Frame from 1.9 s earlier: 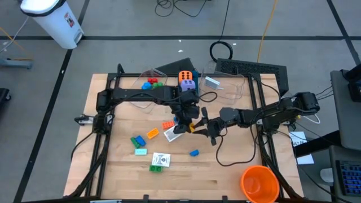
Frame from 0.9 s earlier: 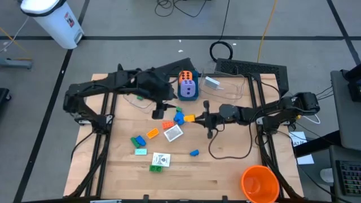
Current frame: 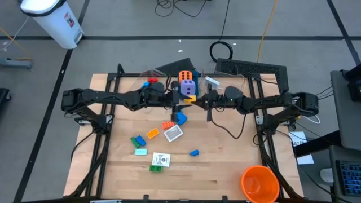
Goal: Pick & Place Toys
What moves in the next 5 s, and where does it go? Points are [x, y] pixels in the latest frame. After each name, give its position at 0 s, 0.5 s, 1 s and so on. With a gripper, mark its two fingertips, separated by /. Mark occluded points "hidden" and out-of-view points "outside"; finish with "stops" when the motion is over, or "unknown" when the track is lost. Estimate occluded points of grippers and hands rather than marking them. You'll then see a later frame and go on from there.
yellow toy block: [190, 99] [190, 102] [191, 102] [191, 103] [191, 103] [183, 101] [170, 97] [156, 94] hidden hidden hidden
robot's left gripper: [192, 99]/[192, 105] [193, 104]/[192, 113] [190, 96]/[192, 105] [192, 97]/[192, 106] [192, 100]/[193, 107] [193, 101]/[193, 108] [190, 100]/[191, 106] [162, 91]/[163, 96] [142, 87]/[144, 91] [139, 92]/[141, 95] [142, 99]/[144, 103]
robot's right gripper: [191, 102]/[191, 102] [191, 103]/[191, 103] [192, 105]/[192, 105] [193, 107]/[193, 107] [193, 108]/[193, 108] [193, 109]/[193, 107] [196, 109]/[195, 101] [200, 112]/[198, 104] [200, 114]/[199, 106] stops

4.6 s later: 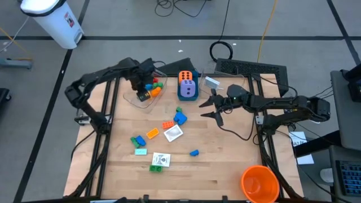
robot's left gripper: [139, 93]/[142, 97] [143, 100]/[145, 104] [145, 100]/[147, 104] [141, 98]/[144, 105] [144, 79]/[147, 86] [146, 89]/[148, 95] [161, 107]/[161, 113] [168, 118]/[168, 124] [170, 118]/[170, 124] [170, 118]/[170, 128] [171, 117]/[172, 127]
robot's right gripper: [201, 115]/[199, 107] [201, 115]/[199, 107] [201, 115]/[199, 107] [201, 115]/[199, 107] [201, 115]/[199, 107] [200, 115]/[199, 107] [196, 115]/[195, 108] [192, 123]/[190, 116] stops

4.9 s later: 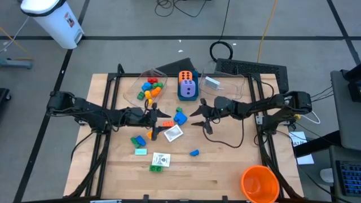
robot's right gripper: [191, 124]/[190, 117] [185, 124]/[185, 117] [185, 121]/[185, 114] [185, 122]/[185, 116] [185, 123]/[185, 117] [185, 124]/[184, 119] stops

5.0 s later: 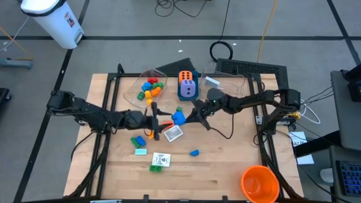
large blue toy block: [179, 118] [181, 120] [182, 121] [177, 117] [166, 108] [155, 98] [149, 94] [148, 90] [150, 91] [152, 93] [152, 97]
robot's left gripper: [173, 115]/[173, 123] [178, 118]/[177, 126] [182, 116]/[182, 123] [183, 119]/[183, 124] [181, 120]/[181, 125] [157, 97]/[159, 103] [149, 91]/[151, 97] [147, 88]/[149, 93] [151, 86]/[153, 91] [153, 89]/[155, 93] [155, 91]/[156, 95]
robot's right gripper: [185, 122]/[185, 122] [187, 122]/[187, 122] [188, 124]/[188, 124] [188, 123]/[188, 123] [193, 123]/[190, 121] [193, 122]/[190, 120] [190, 125]/[187, 122] stops

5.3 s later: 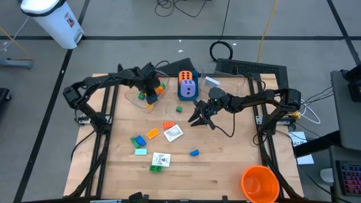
robot's left gripper: [155, 93]/[156, 96] [156, 92]/[157, 93] [153, 85]/[156, 92] [148, 84]/[151, 92] [150, 96]/[152, 105] [158, 109]/[160, 118] [165, 108]/[167, 118] stops
robot's right gripper: [190, 125]/[188, 122] [190, 125]/[188, 122] [190, 125]/[188, 122] [191, 126]/[189, 123] [192, 128]/[190, 125] [185, 120]/[186, 116] [180, 119]/[182, 112] [175, 116]/[179, 107] [177, 113]/[181, 105] [179, 111]/[181, 107] [178, 110]/[179, 107]

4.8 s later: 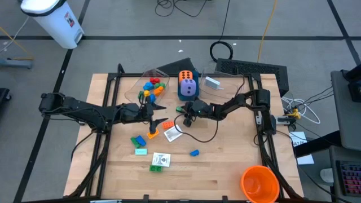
small green toy block: [179, 109] [176, 114] [173, 119] [172, 123] [171, 123] [172, 122] [173, 120] [173, 119] [171, 116] [164, 106] [155, 96]
robot's left gripper: [167, 108]/[169, 118] [168, 106]/[170, 115] [166, 106]/[168, 115] [171, 111]/[171, 118] [172, 114]/[172, 120] [172, 116]/[172, 122] [172, 115]/[172, 121] [172, 117]/[172, 120] [171, 117]/[170, 120] [165, 103]/[165, 107] [152, 93]/[153, 97]
robot's right gripper: [179, 110]/[180, 107] [175, 115]/[176, 112] [174, 120]/[174, 117] [173, 124]/[173, 121] [173, 124]/[172, 121] [173, 120]/[173, 118] [173, 120]/[173, 117] [173, 121]/[173, 117] [174, 120]/[174, 115] [175, 118]/[175, 112] [176, 115]/[177, 109]

